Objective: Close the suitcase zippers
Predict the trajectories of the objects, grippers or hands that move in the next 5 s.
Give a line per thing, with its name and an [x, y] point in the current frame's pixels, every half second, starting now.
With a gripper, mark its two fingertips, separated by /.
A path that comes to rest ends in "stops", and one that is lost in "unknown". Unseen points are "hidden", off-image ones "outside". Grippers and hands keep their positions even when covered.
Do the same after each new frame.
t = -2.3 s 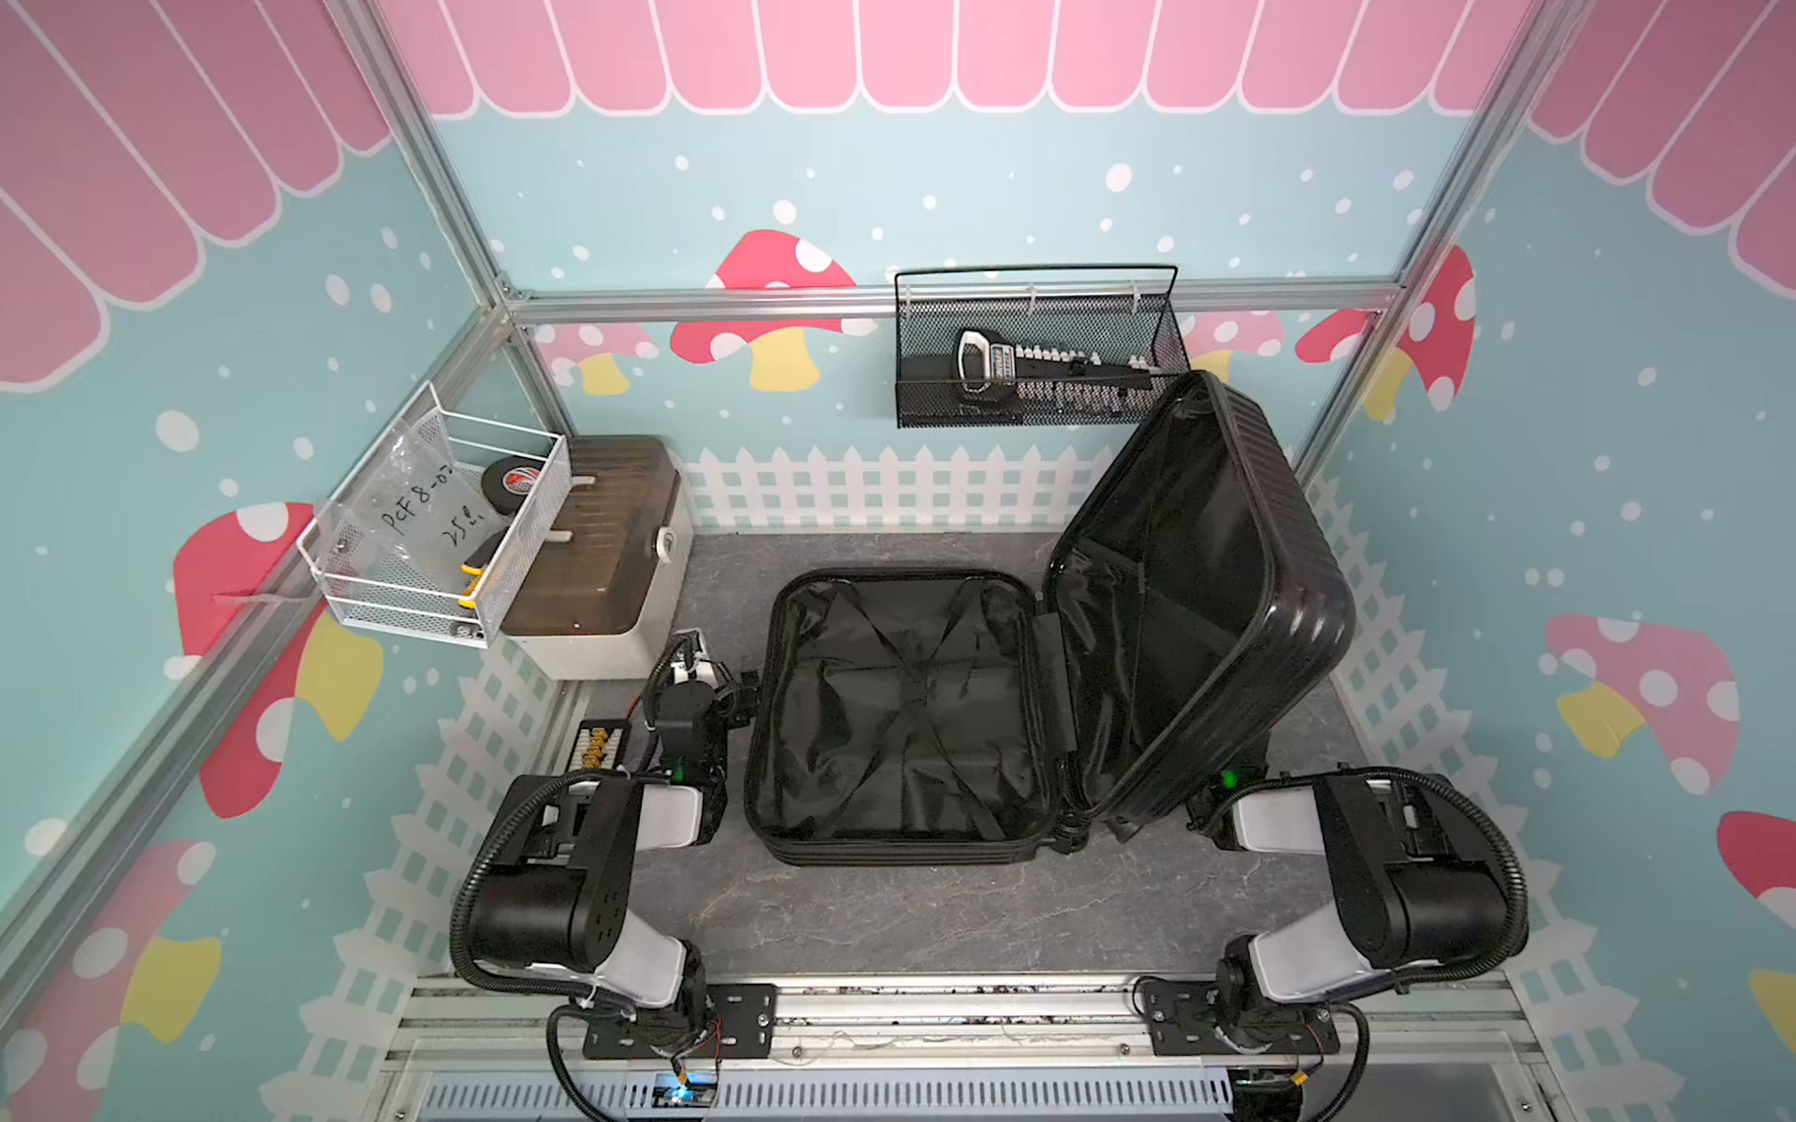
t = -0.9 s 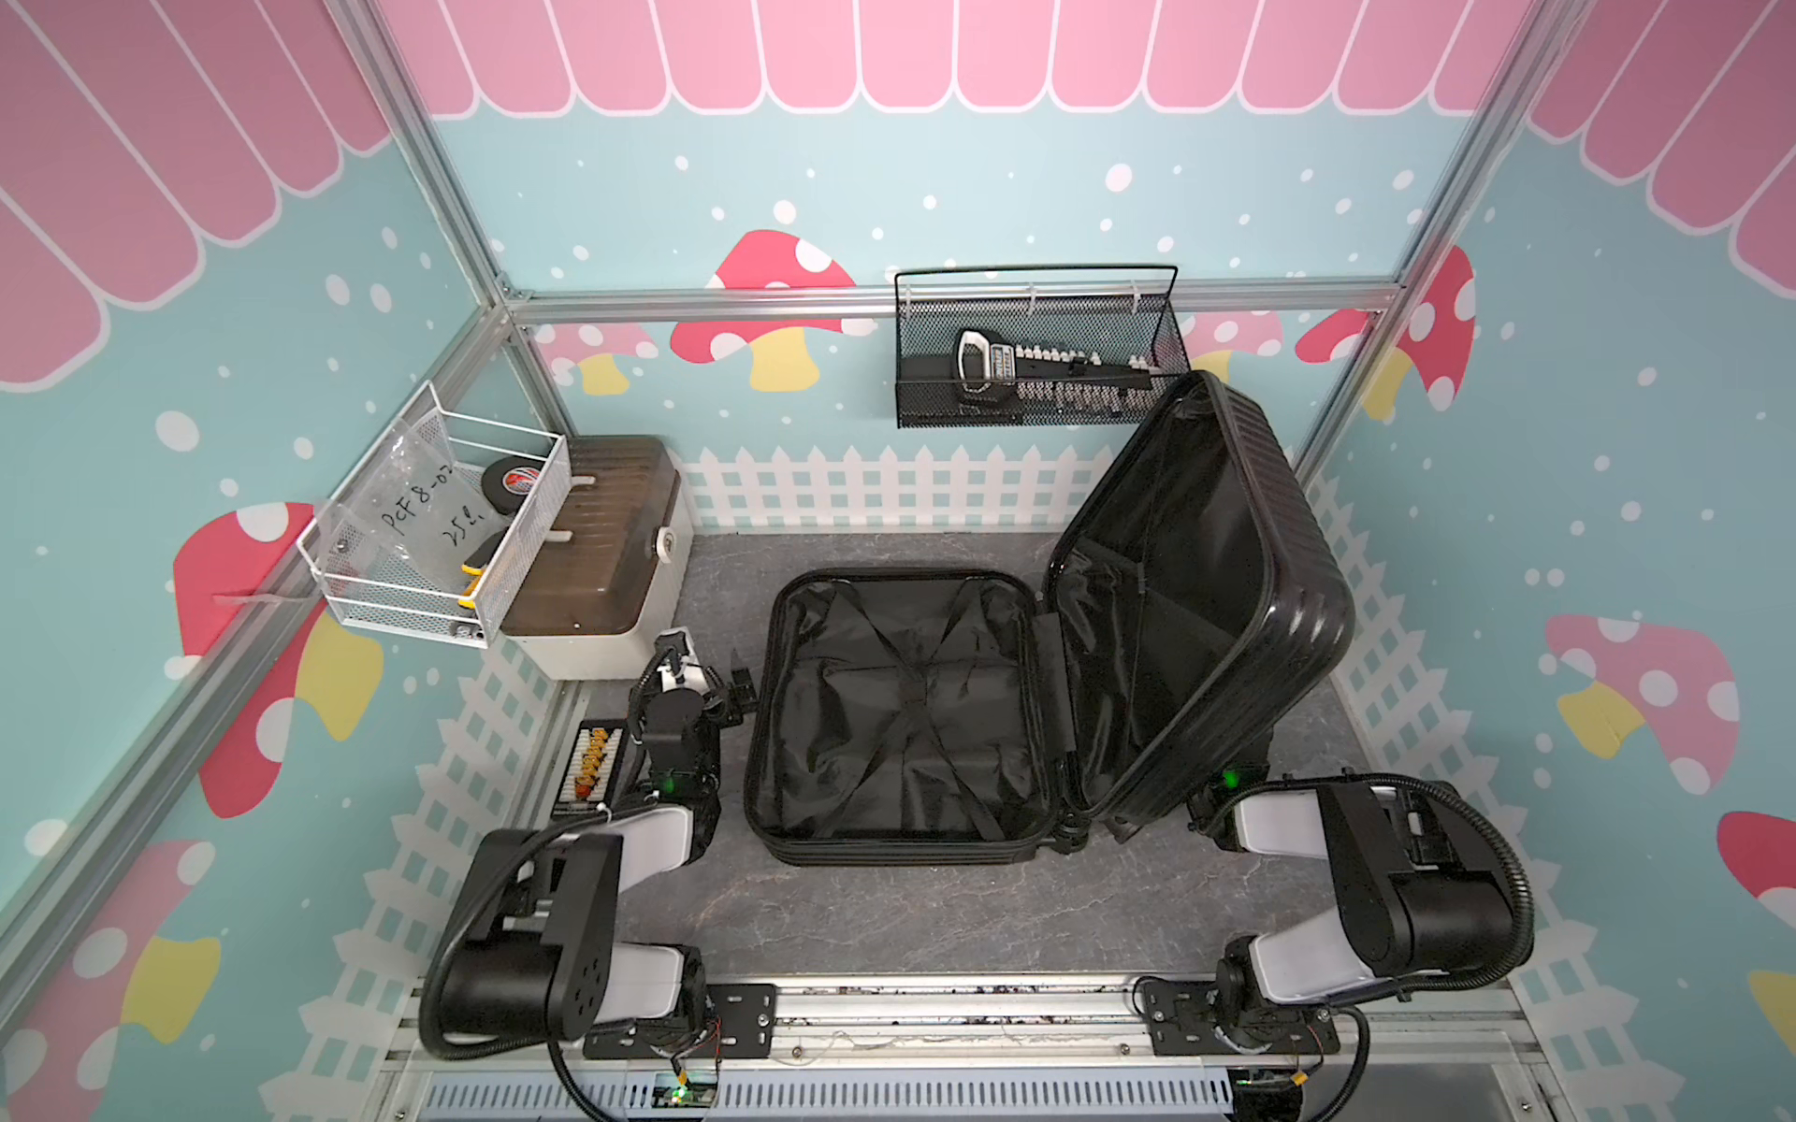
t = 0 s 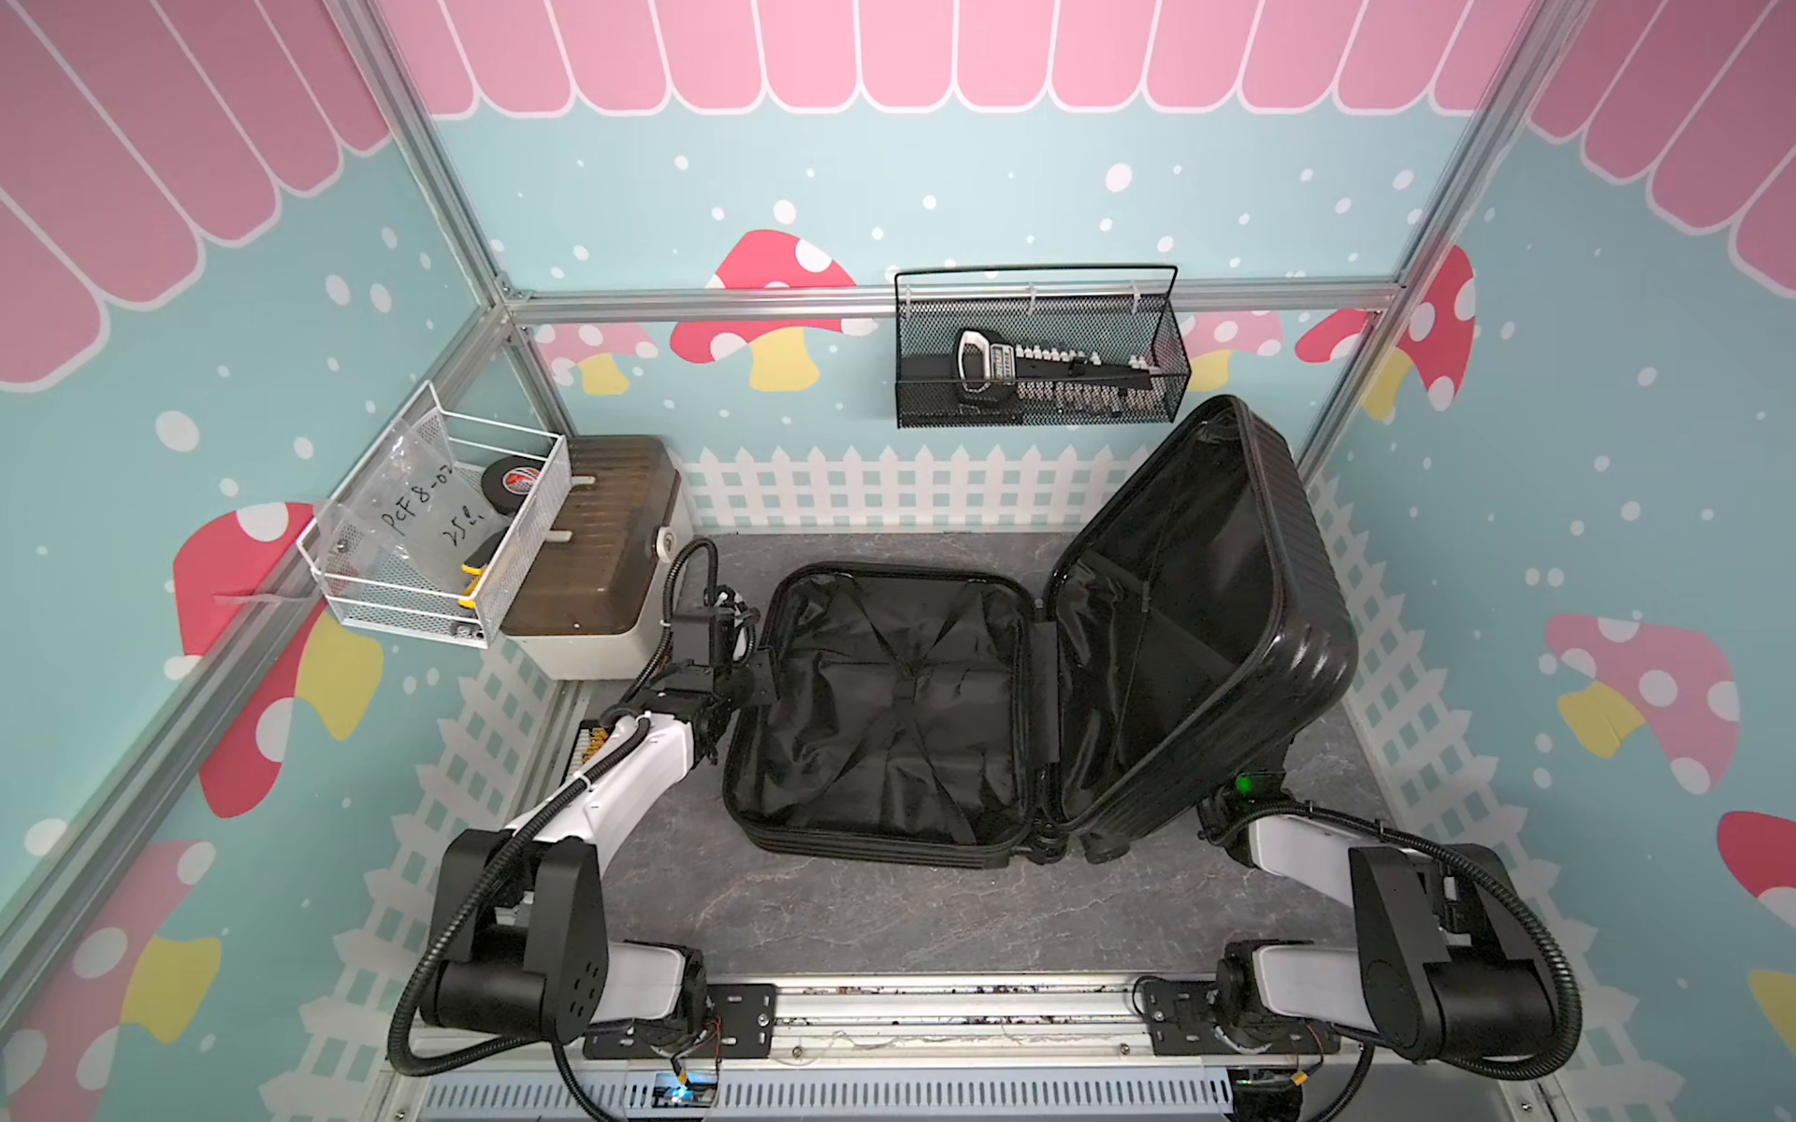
black hard-shell suitcase: [1047, 656] [1040, 654] [987, 654] [941, 663] [900, 674] [890, 677] [899, 673] [908, 669] [912, 664] [932, 686] [944, 708]
robot's left gripper: [742, 667]/[776, 663] [758, 664]/[758, 664] [714, 591]/[715, 591] [672, 536]/[673, 536] [655, 515]/[656, 515] [671, 512]/[671, 512] [686, 509]/[686, 509] [768, 478]/[768, 478] [902, 472]/[902, 472] [1015, 510]/[1068, 538] [1054, 595]/[1101, 620]
robot's right gripper: [1196, 669]/[1273, 683] [1205, 676]/[1281, 692] [1238, 689]/[1315, 715] [1278, 685]/[1356, 718] [1307, 644]/[1394, 679] [1192, 648]/[1270, 653] [1170, 689]/[1206, 691] [1157, 697]/[1161, 698] [1093, 707]/[1097, 708] [1091, 717]/[1095, 718] [1075, 732]/[1088, 735]

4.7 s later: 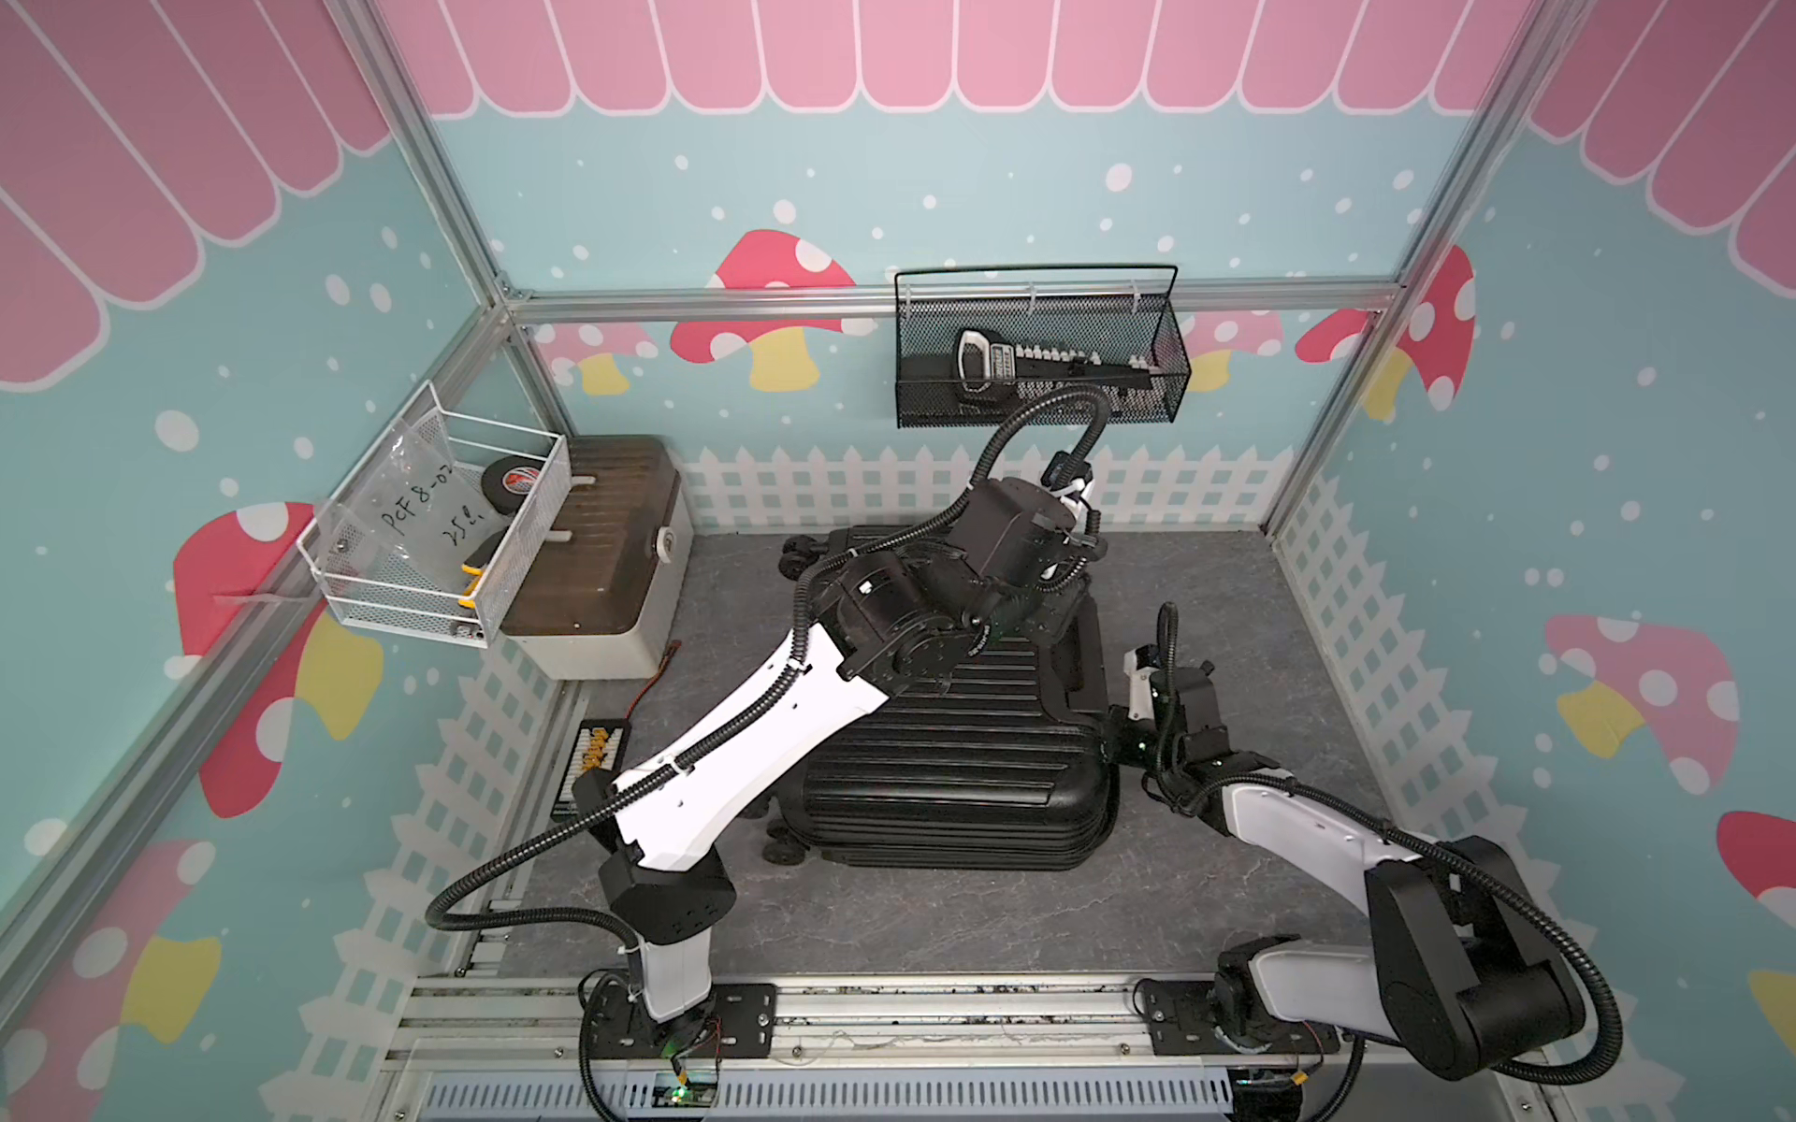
robot's left gripper: [1027, 551]/[1077, 578] [1068, 629]/[1110, 651] [1088, 680]/[1124, 700] [1111, 694]/[1144, 713] [1101, 696]/[1133, 714] [1100, 688]/[1120, 700] [1086, 694]/[1128, 721] [1087, 702]/[1112, 717] [1085, 745]/[1103, 766] [1052, 759]/[1055, 785] [977, 738]/[971, 770]
robot's right gripper: [1089, 722]/[1094, 723] [1092, 737]/[1121, 744] [1137, 745]/[1171, 754] [1121, 746]/[1134, 749] [1116, 740]/[1133, 745] [1153, 725]/[1190, 737] [1195, 709]/[1236, 725] [1178, 718]/[1218, 732] [1204, 720]/[1245, 737] [1214, 717]/[1256, 735] [1171, 703]/[1209, 714]

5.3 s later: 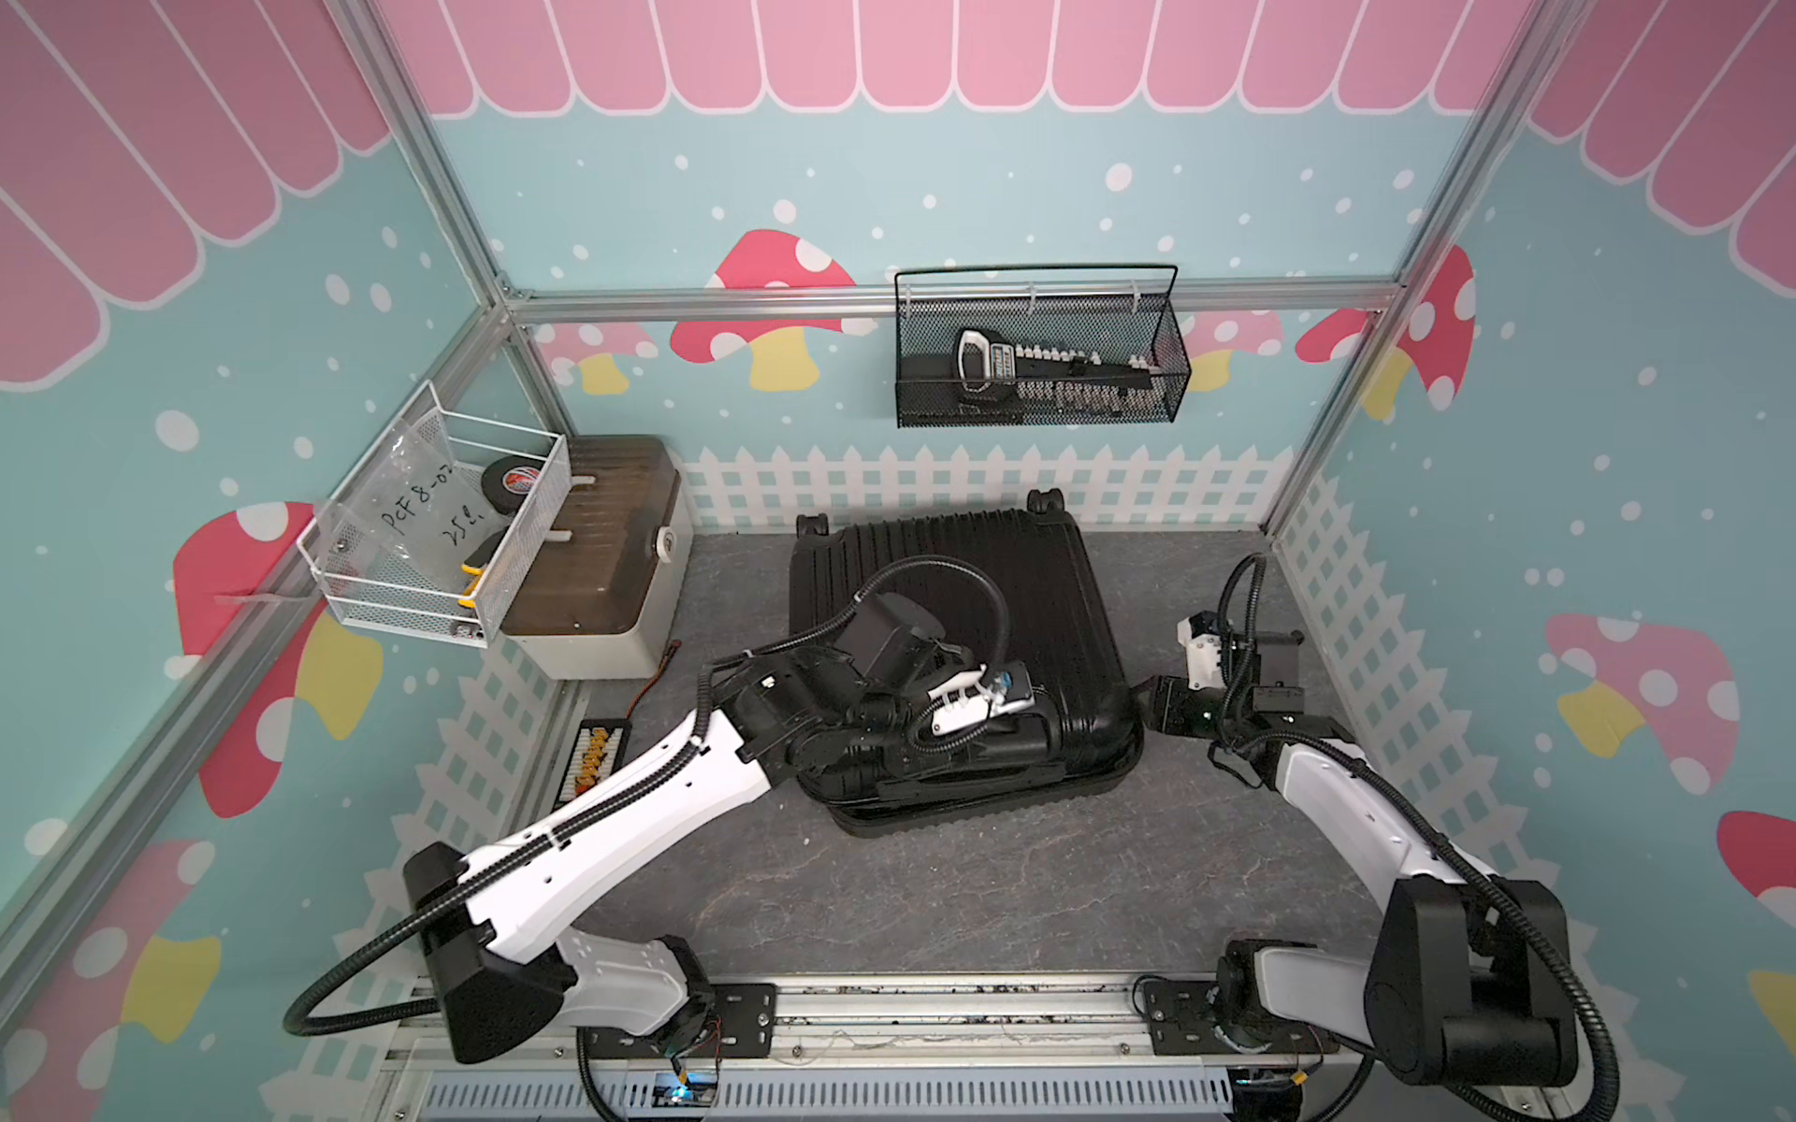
black hard-shell suitcase: [957, 665] [936, 665] [908, 665] [875, 670] [873, 670] [907, 670] [935, 673] [960, 676] [943, 670] [922, 660] [907, 656]
robot's left gripper: [969, 692]/[980, 747] [917, 696]/[972, 705] [850, 739]/[910, 709] [799, 756]/[855, 705] [822, 777]/[866, 731] [827, 764]/[840, 744] [795, 668]/[814, 664] [801, 635]/[833, 636] [807, 637]/[819, 636] [798, 574]/[811, 577] [781, 577]/[794, 579]
robot's right gripper: [1133, 694]/[1164, 699] [1094, 730]/[1113, 731] [1059, 751]/[1077, 748] [1030, 748]/[1047, 743] [1035, 745]/[1053, 740] [1088, 690]/[1117, 683] [1145, 674]/[1177, 672] [1140, 680]/[1171, 678] [1150, 678]/[1182, 677] [1148, 704]/[1181, 705] [1069, 747]/[1089, 741]

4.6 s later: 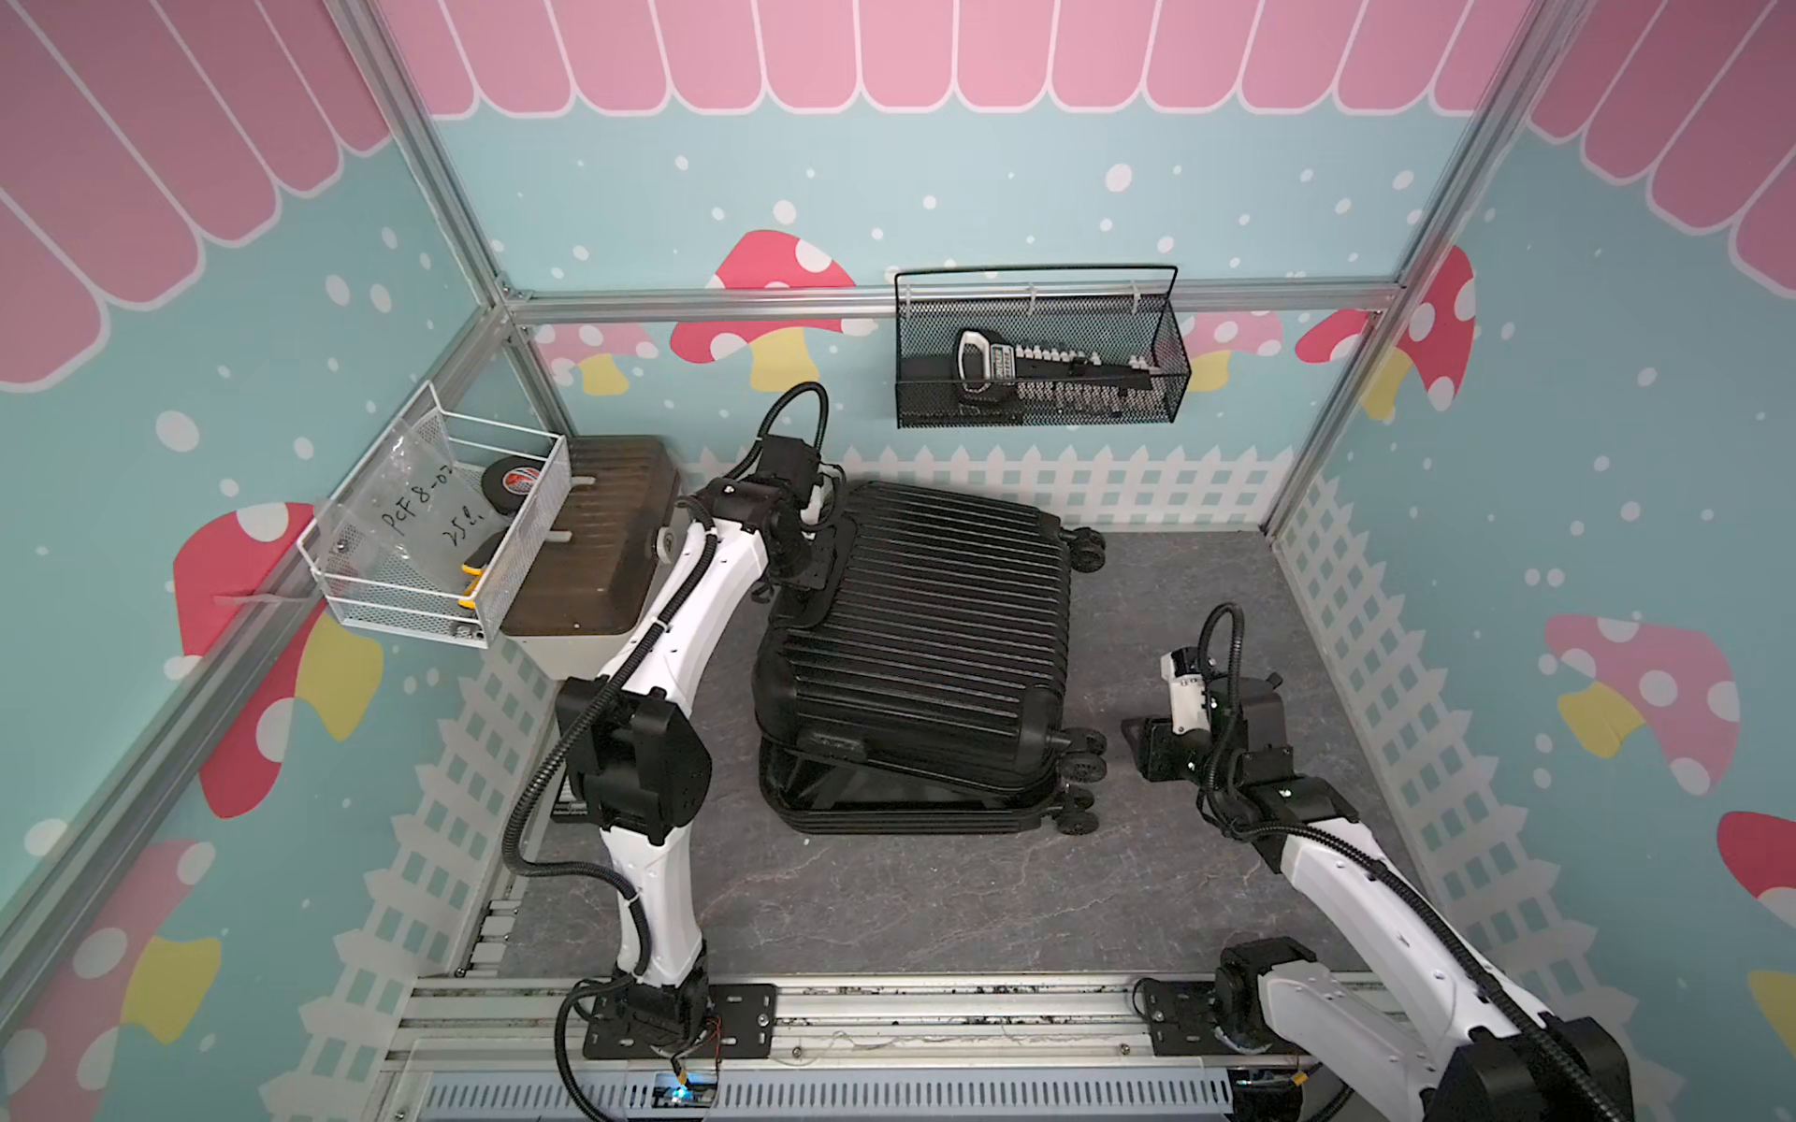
robot's left gripper: [795, 571]/[808, 573] [780, 577]/[792, 579] [764, 577]/[776, 578] [764, 577]/[777, 579] [764, 577]/[777, 579] [765, 582]/[778, 583] [766, 586]/[779, 587] [766, 585]/[779, 587] [814, 563]/[864, 589] [947, 685]/[956, 757] [982, 674]/[994, 739]
robot's right gripper: [1125, 725]/[1154, 724] [1052, 753]/[1069, 743] [1026, 780]/[1039, 766] [1037, 776]/[1053, 761] [1021, 794]/[1036, 777] [1021, 786]/[1030, 774] stops

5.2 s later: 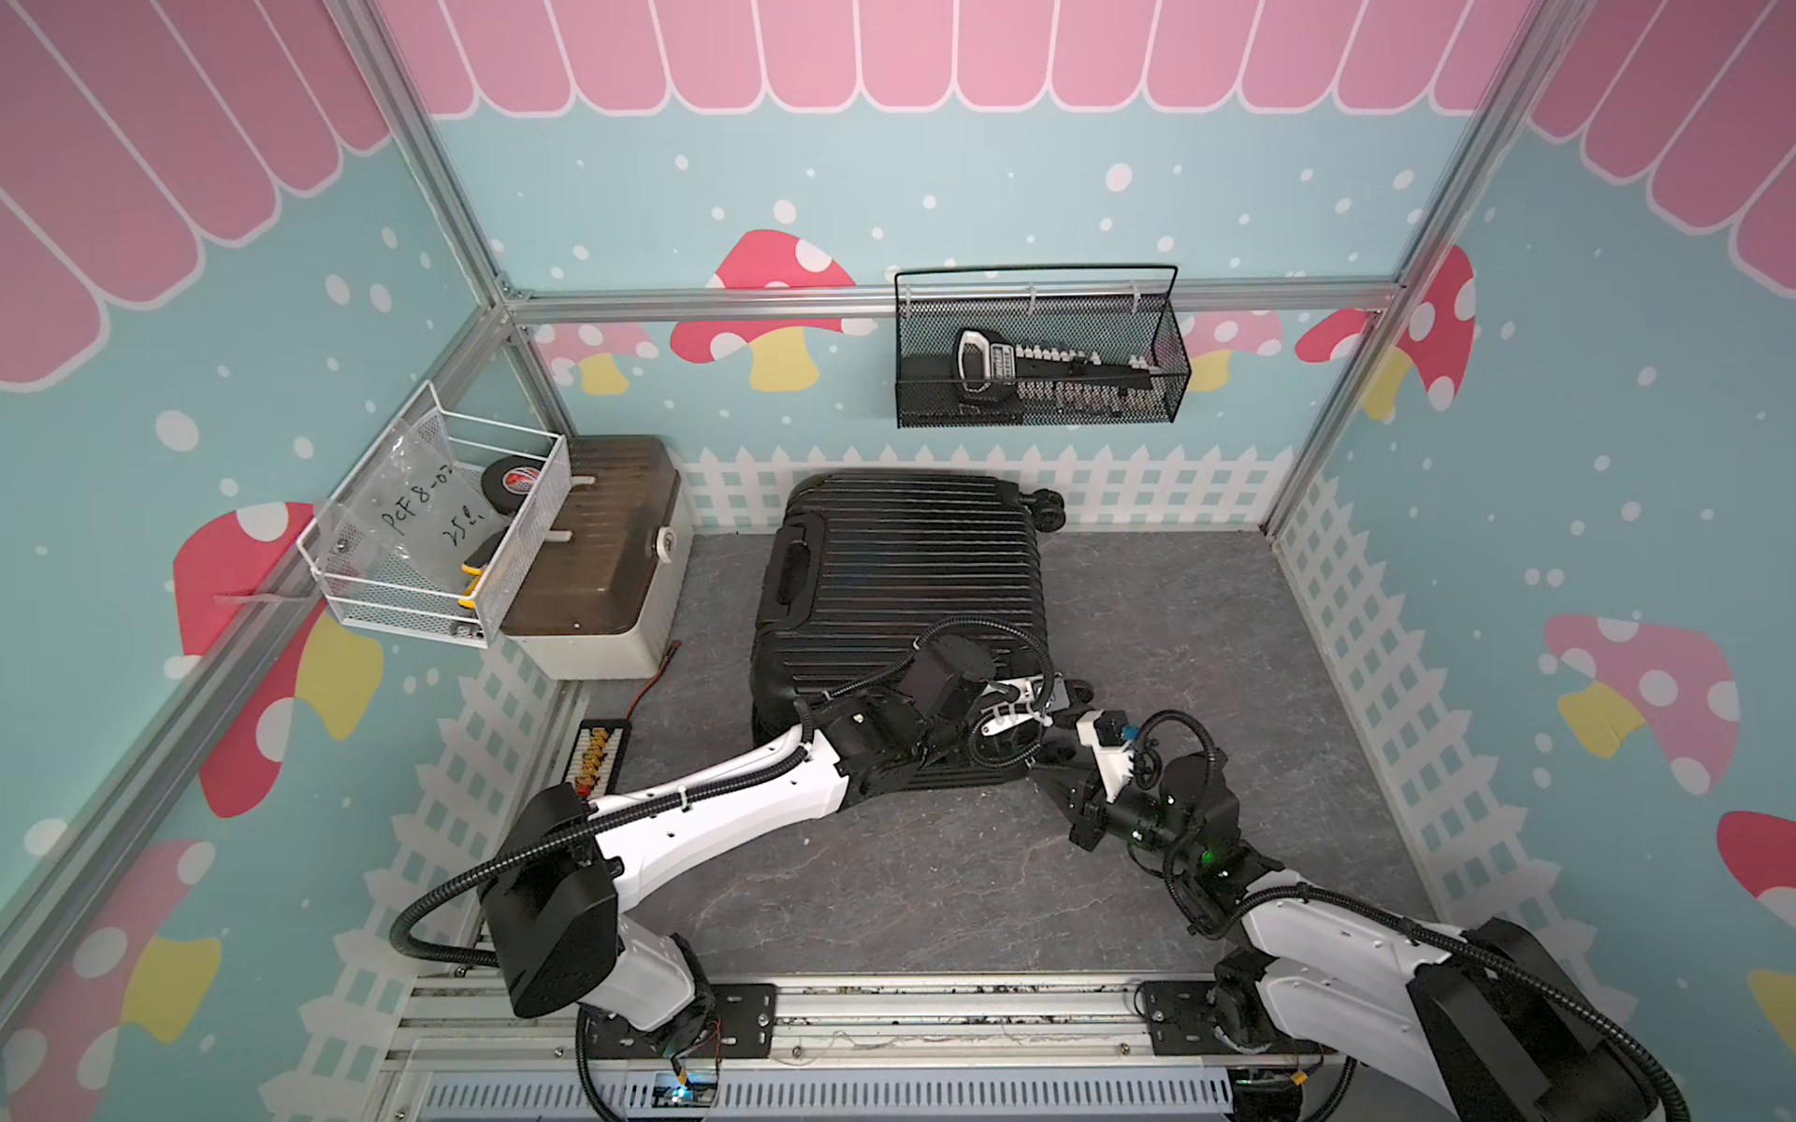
robot's left gripper: [994, 658]/[1011, 720] [977, 632]/[1010, 689] [752, 547]/[811, 545] [745, 577]/[784, 570] [767, 586]/[781, 582] [757, 603]/[774, 598] [757, 606]/[774, 601] stops
robot's right gripper: [1032, 773]/[1034, 772] [1034, 785]/[1037, 781] [1040, 771]/[1067, 751] [1032, 763]/[1061, 741] [1029, 759]/[1060, 738] [1039, 749]/[1071, 730] [1029, 747]/[1060, 728] [1030, 750]/[1057, 735] [1034, 755]/[1067, 739] [1033, 743]/[1055, 733] [1037, 746]/[1039, 745]

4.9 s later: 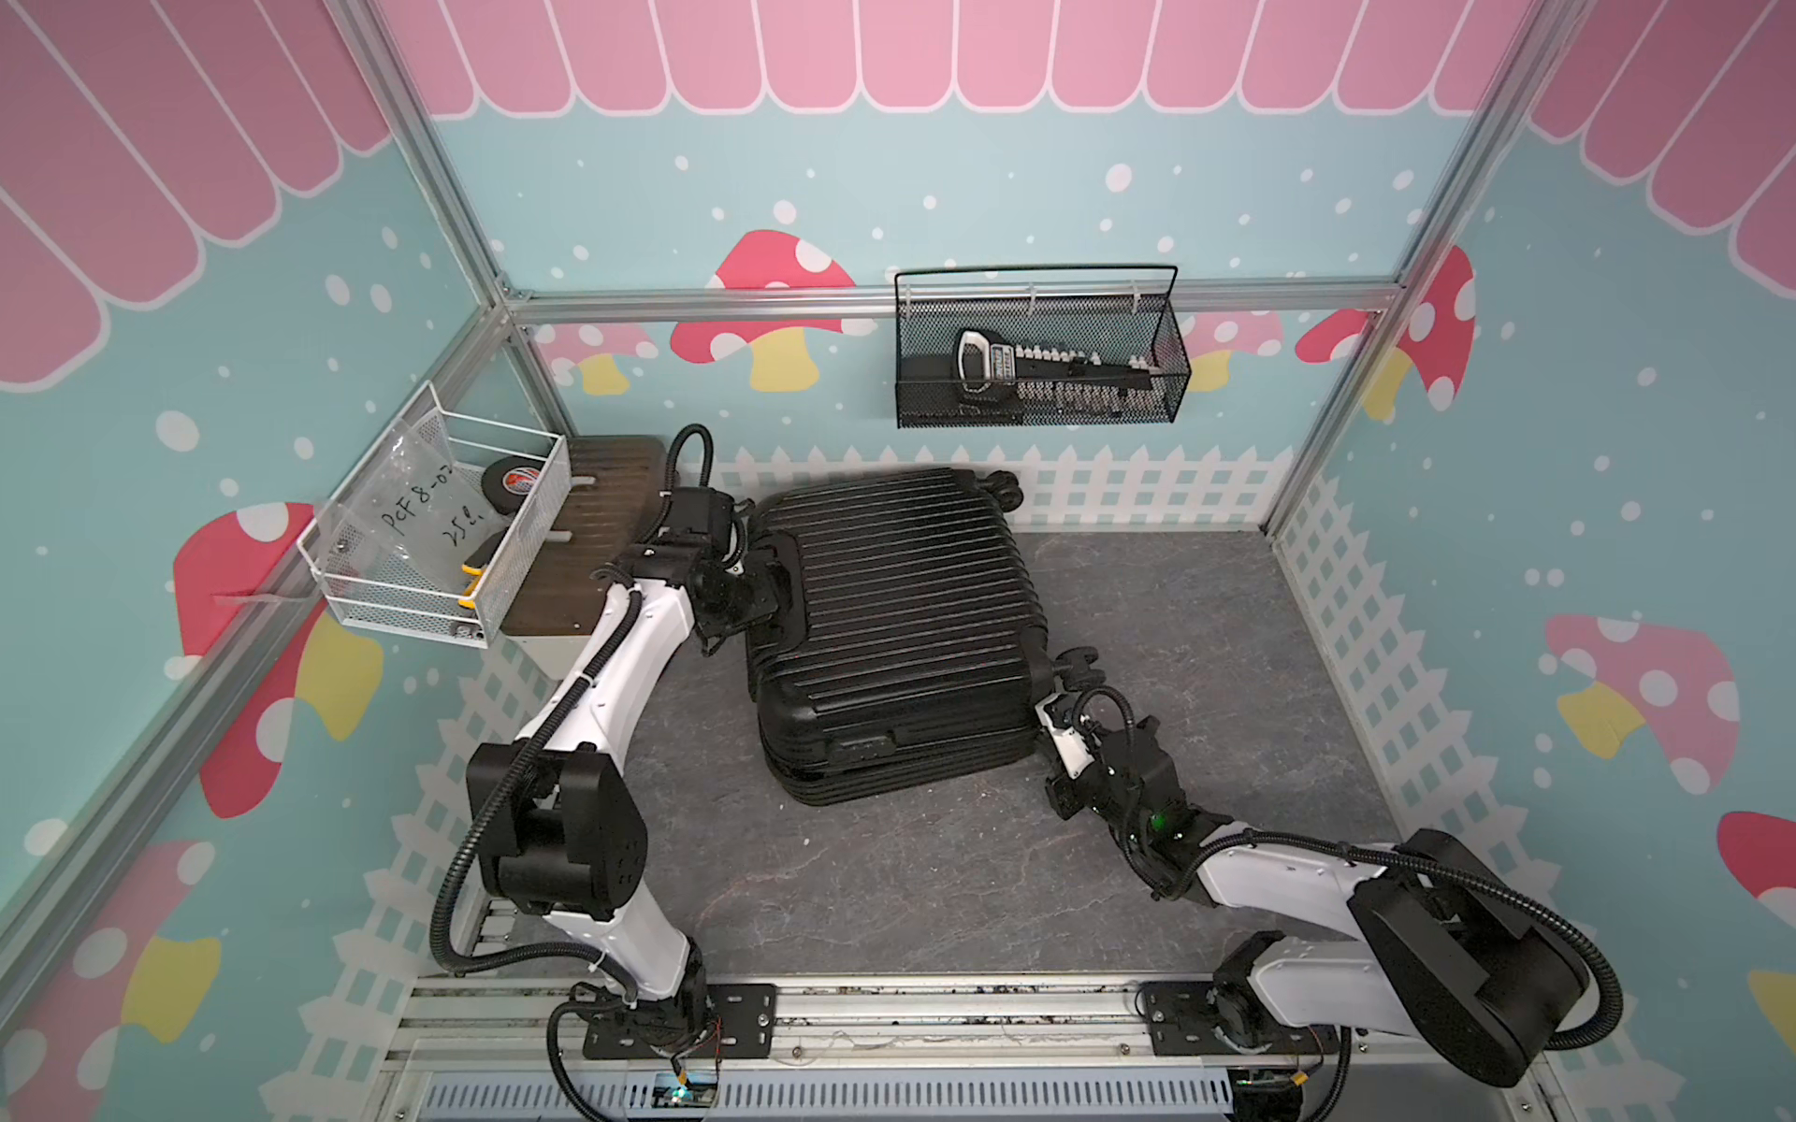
black hard-shell suitcase: [898, 628] [913, 635] [930, 635] [940, 631] [954, 634] stops
robot's left gripper: [755, 612]/[771, 605] [762, 635]/[778, 626] [796, 660]/[810, 646] [817, 662]/[829, 646] [822, 611]/[881, 598] [863, 632]/[879, 690] [902, 664]/[893, 711] [896, 681]/[887, 706] [914, 700]/[908, 720] [942, 703]/[942, 723] [977, 703]/[982, 723]
robot's right gripper: [1038, 742]/[1040, 741] [1028, 758]/[1029, 757] [984, 782]/[986, 781] [931, 821]/[932, 819] [972, 823]/[973, 821] [1020, 822]/[1021, 821] [1024, 821]/[1026, 820] [1023, 822]/[1025, 820] [1033, 819]/[1034, 817] [1023, 800]/[1025, 798] [1014, 786]/[1016, 784]

